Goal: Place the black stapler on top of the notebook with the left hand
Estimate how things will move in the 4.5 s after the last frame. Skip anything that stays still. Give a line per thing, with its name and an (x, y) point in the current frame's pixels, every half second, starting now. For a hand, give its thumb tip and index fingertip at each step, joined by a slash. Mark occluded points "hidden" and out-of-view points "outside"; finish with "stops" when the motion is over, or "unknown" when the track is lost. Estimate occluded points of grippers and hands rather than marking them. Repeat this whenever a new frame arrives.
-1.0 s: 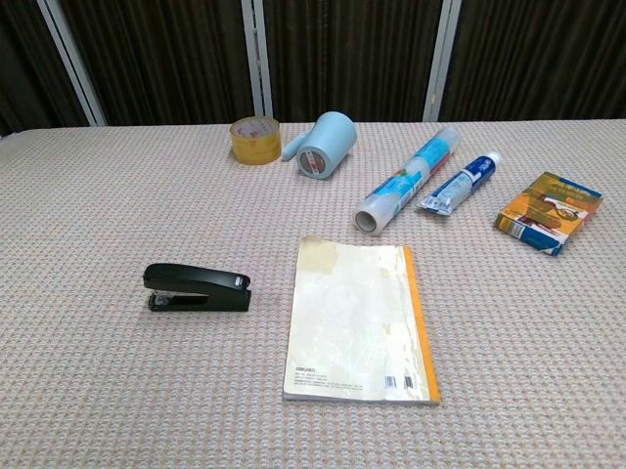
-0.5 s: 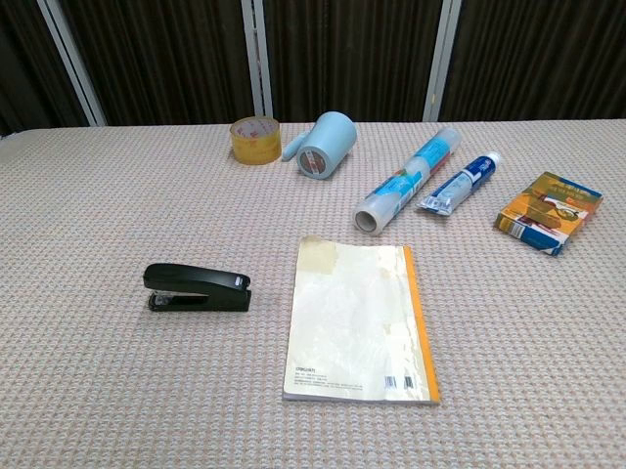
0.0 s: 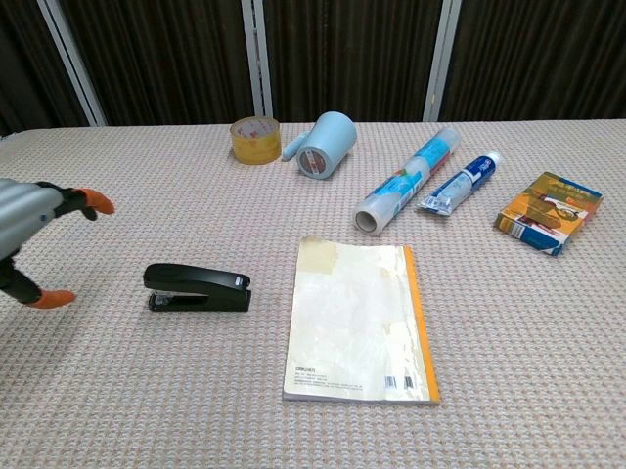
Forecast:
black stapler: (198, 288) (198, 288) (198, 290) (213, 285) (242, 263) (351, 279) (370, 290) (358, 301) stops
left robot hand: (74, 296)/(112, 210) (171, 310)/(205, 240) (199, 302)/(207, 271) (217, 297)/(222, 268) (245, 278)/(250, 243) (353, 290)/(358, 258) (374, 301)/(384, 260) (364, 315)/(388, 251) (329, 288)/(376, 181) outside

